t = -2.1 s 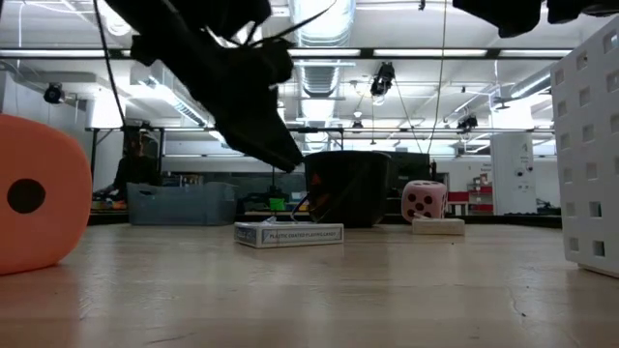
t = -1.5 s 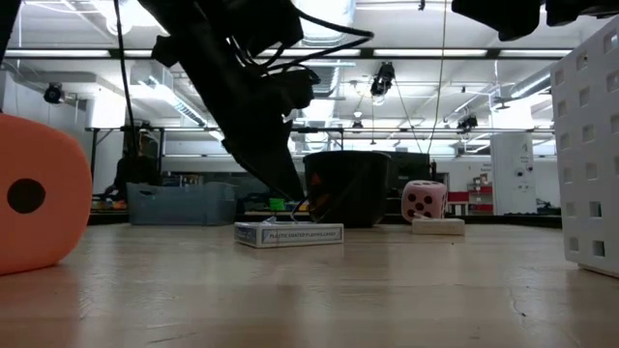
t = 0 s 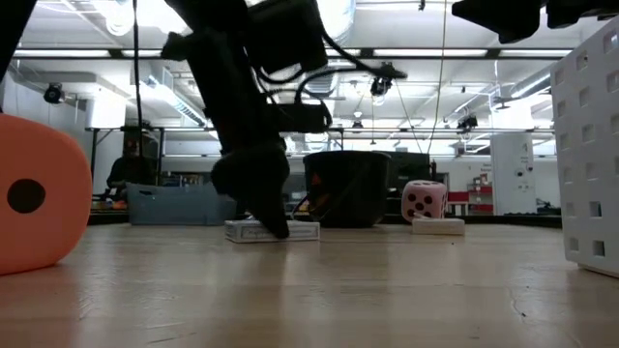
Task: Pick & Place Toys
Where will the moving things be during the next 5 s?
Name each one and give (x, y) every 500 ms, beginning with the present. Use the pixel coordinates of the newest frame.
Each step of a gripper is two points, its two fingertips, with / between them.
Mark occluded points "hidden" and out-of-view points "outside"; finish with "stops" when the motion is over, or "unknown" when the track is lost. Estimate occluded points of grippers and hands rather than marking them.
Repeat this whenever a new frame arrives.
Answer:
blue and white playing card box: (273, 231) (273, 231) (273, 231) (273, 231) (277, 215) (283, 141) (237, 137) (210, 168) (194, 195) hidden hidden
robot's left gripper: (283, 216)/(284, 237) (273, 209)/(276, 228) (266, 224)/(270, 237) (260, 240)/(268, 251) (265, 221)/(271, 230) (293, 156)/(296, 146) (231, 137)/(248, 127) (189, 170)/(213, 165) (186, 171)/(212, 167) (238, 135)/(252, 119) (255, 102)/(253, 77)
robot's right gripper: outside/(456, 11) outside/(456, 12) outside/(457, 16) outside/(457, 16) outside/(457, 17) outside/(457, 19) outside/(457, 20) outside/(457, 21) outside/(457, 21) (455, 26)/(442, 46) (401, 125)/(405, 131)

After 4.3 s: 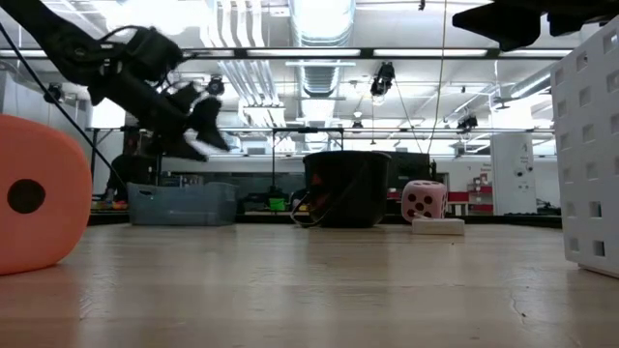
plastic-wrapped card deck: (438, 226) (438, 226) (438, 226) (438, 226) (436, 226) (406, 229) (400, 229) (385, 229) (321, 230) (303, 230) (303, 230)
robot's left gripper: (207, 160)/(229, 151) (255, 110)/(258, 88) (249, 114)/(248, 92) (247, 118)/(247, 97) (247, 118)/(247, 97) (246, 120)/(246, 100) (245, 121)/(245, 101) (232, 126)/(242, 113) (220, 129)/(228, 119) (216, 135)/(222, 127) (229, 153)/(235, 140)
robot's right gripper: outside/(456, 23) (414, 88)/(415, 99) (407, 173)/(407, 173) (426, 209)/(426, 209) (430, 224)/(430, 224) (335, 186)/(335, 186) (390, 201)/(390, 201) (397, 236)/(397, 236) (307, 204)/(307, 204) (266, 173)/(266, 173) (339, 16)/(339, 16)

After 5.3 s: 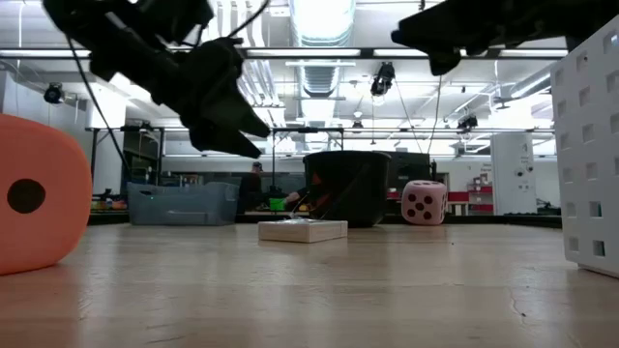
plastic-wrapped card deck: (303, 230) (303, 230) (303, 230) (308, 225) (323, 209) (316, 210) (301, 178) (272, 117) (214, 138) (199, 164) (194, 192)
robot's left gripper: (260, 155)/(267, 136) (297, 189)/(322, 182) (302, 204)/(337, 198) (290, 217)/(328, 216) (291, 235)/(329, 237) (299, 234)/(313, 238) (281, 221)/(284, 223) (272, 132)/(273, 128) (217, 151)/(221, 149) (197, 183)/(202, 181) (183, 187)/(207, 181)
robot's right gripper: (397, 29)/(393, 37) (434, 50)/(410, 76) (435, 61)/(413, 83) (435, 61)/(413, 83) (437, 64)/(414, 86) (437, 66)/(414, 88) (438, 67)/(415, 89) (439, 68)/(415, 90) (435, 56)/(411, 79) stops

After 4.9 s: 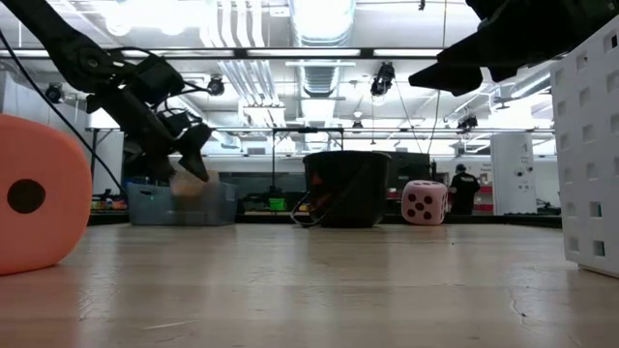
plastic-wrapped card deck: (193, 186) (197, 213) stops
orange foam die: (17, 193) (17, 193) (17, 193) (17, 193) (21, 190) (69, 179) (221, 193) (267, 196) (313, 198) stops
robot's left gripper: (186, 187)/(206, 181) (187, 173)/(212, 165) (213, 113)/(220, 86) (154, 77)/(109, 12) (74, 142)/outside (130, 161)/(100, 167) (181, 70)/(187, 71) (178, 108)/(175, 104) (229, 117)/(244, 112) (274, 138)/(299, 129) (294, 164)/(318, 165)
robot's right gripper: (436, 60)/(412, 82) (436, 61)/(412, 83) (436, 61)/(412, 83) (437, 54)/(411, 78) (438, 54)/(411, 78) (437, 54)/(411, 78) (437, 55)/(411, 79) (436, 53)/(411, 77) (421, 50)/(406, 73) (393, 81)/(392, 94) (391, 100)/(391, 108)

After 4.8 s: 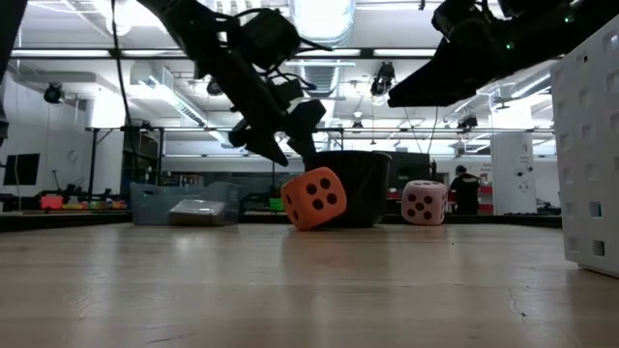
orange foam die: (313, 198) (309, 197) (306, 204) (306, 204) (277, 203) (269, 204) stops
robot's left gripper: (287, 164)/(315, 163) (278, 178)/(290, 181) (273, 172)/(280, 173) (301, 149)/(314, 148) (242, 186)/(250, 189) (245, 149)/(249, 148) (266, 150)/(276, 152) (262, 154)/(281, 156) (263, 155)/(281, 154) (266, 152)/(280, 157) (254, 158)/(271, 159)
robot's right gripper: (389, 94)/(389, 104) (393, 100)/(392, 109) (393, 101)/(392, 109) (394, 99)/(391, 109) (394, 101)/(392, 111) (395, 100)/(391, 110) (398, 101)/(392, 111) (400, 105)/(393, 114) stops

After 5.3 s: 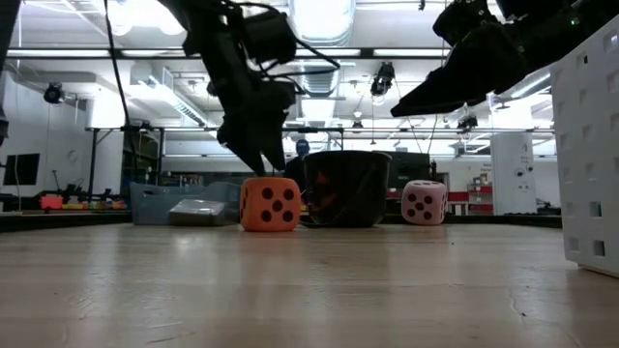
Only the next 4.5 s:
orange foam die: (270, 204) (272, 204) (270, 201) (269, 199) (264, 188) (227, 129) (87, 41) hidden hidden hidden
robot's left gripper: (263, 174)/(280, 169) (270, 161)/(286, 160) (261, 196)/(274, 202) (263, 198)/(271, 203) (258, 191)/(264, 195) (240, 125)/(244, 121) (114, 50)/(91, 21) outside outside outside

